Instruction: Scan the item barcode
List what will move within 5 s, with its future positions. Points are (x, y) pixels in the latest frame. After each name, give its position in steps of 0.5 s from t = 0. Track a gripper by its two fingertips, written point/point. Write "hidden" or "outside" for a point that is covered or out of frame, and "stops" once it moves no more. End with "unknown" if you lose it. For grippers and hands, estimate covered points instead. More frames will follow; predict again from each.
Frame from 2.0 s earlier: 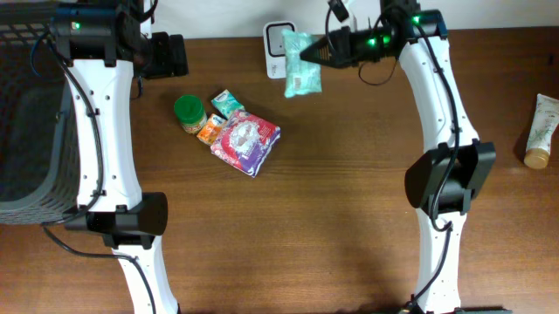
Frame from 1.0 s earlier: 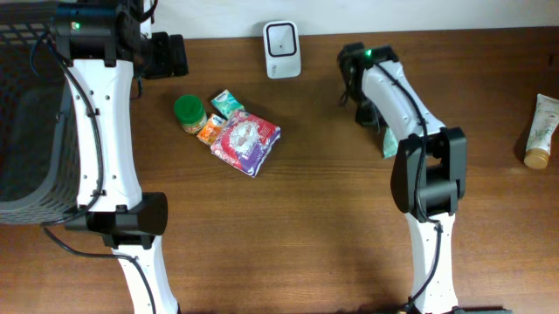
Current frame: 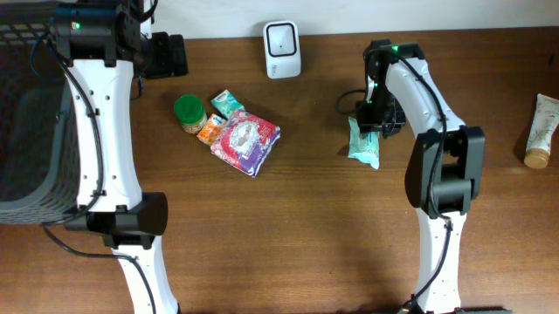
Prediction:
mint green wipes packet: (364, 142) (352, 119) (283, 21) (371, 62) (460, 103) (513, 128) stops
red and purple soft pack: (245, 142) (245, 142) (245, 142) (245, 142) (245, 142) (245, 142) (245, 142) (245, 142) (257, 145) (289, 147) (314, 142)
robot's right gripper: (365, 137)/(381, 137) (355, 116)/(355, 116) (288, 29)/(288, 29) (431, 52)/(431, 52) (520, 119)/(533, 126) (401, 81)/(429, 94) (270, 123)/(307, 120) (254, 137)/(290, 138) (271, 150)/(271, 150) (299, 152)/(299, 152) (367, 126)/(368, 126)

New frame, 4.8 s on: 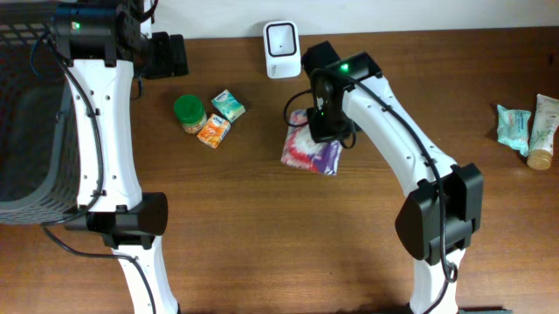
red and purple soft pack: (313, 142) (316, 141) (319, 140) (302, 148) (301, 149) (312, 144) (342, 130) (344, 100) (303, 45) (304, 38) (344, 84)
robot's right gripper: (330, 138)/(331, 138) (386, 130)/(387, 130) (311, 149)/(336, 137) (321, 99)/(363, 93) (311, 129)/(331, 126) (303, 153)/(304, 153) (344, 110)/(344, 110) (336, 105)/(336, 105) (319, 40)/(319, 40) (313, 22)/(313, 22) (371, 96)/(371, 96)

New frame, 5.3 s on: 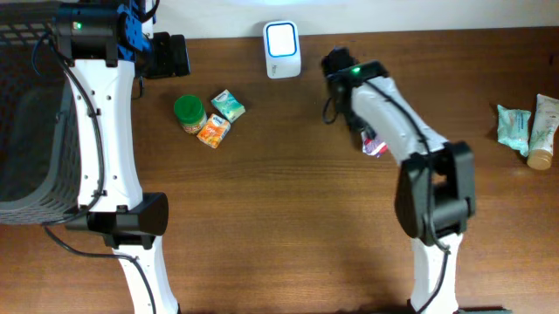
red and purple soft pack: (374, 133) (330, 131) (330, 131) (313, 80) (296, 29) (274, 30) (335, 24) (471, 110) stops
robot's right gripper: (382, 117)/(383, 117) (306, 111)/(345, 94) (358, 123)/(377, 131) (335, 139)/(340, 140) (307, 32)/(307, 32) (280, 38)/(280, 38) (350, 30)/(350, 30) (487, 106)/(496, 110) (430, 49)/(451, 64) (244, 99)/(277, 105) (210, 129)/(228, 137)

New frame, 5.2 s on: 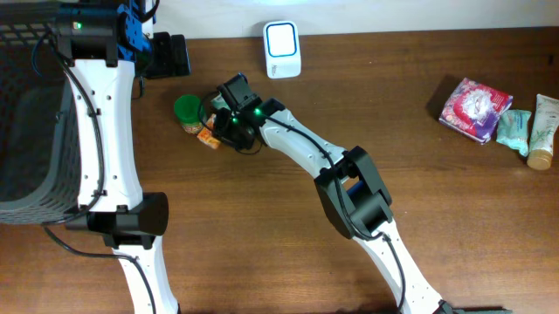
small orange tissue pack: (213, 132) (278, 151) (287, 154) (289, 155) (304, 152) (331, 137) (333, 135) (315, 144) (298, 153) (290, 156) (290, 127)
robot's right gripper: (212, 135)/(222, 140) (281, 152)/(282, 152) (284, 151)/(301, 146) (274, 156)/(285, 152) (286, 138)/(286, 138) (359, 140)/(359, 141) (287, 136)/(287, 136) (317, 159)/(321, 161) (307, 143)/(325, 145) (298, 155)/(299, 156) (307, 96)/(307, 96)

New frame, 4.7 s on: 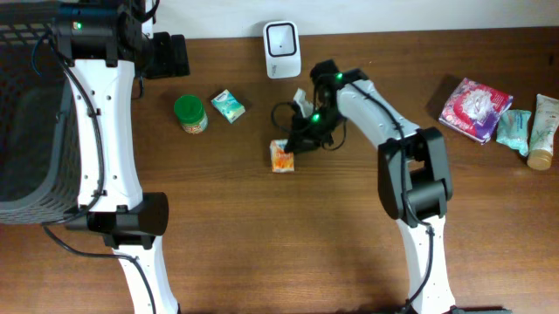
small orange tissue pack: (282, 156) (295, 107) (300, 78) (299, 80) (299, 85) hidden hidden hidden hidden (514, 125) (514, 125)
robot's right gripper: (287, 149)/(287, 149) (311, 87)/(311, 87) (305, 73)/(305, 73) (305, 73)/(305, 73) (312, 101)/(312, 101) (304, 28)/(304, 28) (303, 26)/(303, 26) (500, 87)/(500, 87) (518, 117)/(529, 124) (466, 61)/(506, 86) (266, 78)/(301, 73)

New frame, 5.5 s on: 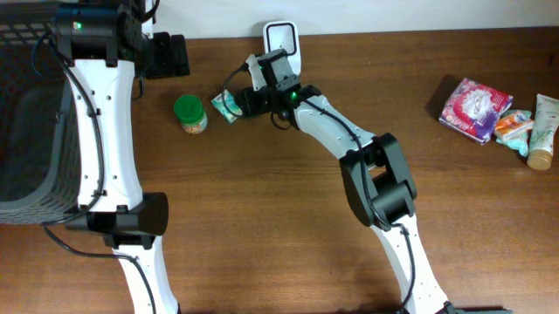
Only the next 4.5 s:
small teal tissue pack: (228, 106) (236, 126) (256, 147) (255, 148) (255, 148) (272, 122) (292, 93) (284, 78) hidden hidden
robot's right gripper: (235, 101)/(250, 96) (245, 131)/(245, 131) (257, 139)/(283, 138) (253, 147)/(270, 144) (256, 149)/(266, 148) (271, 129)/(271, 129) (303, 88)/(303, 88) (288, 76)/(288, 76) (324, 103)/(324, 103) (337, 32)/(337, 31)

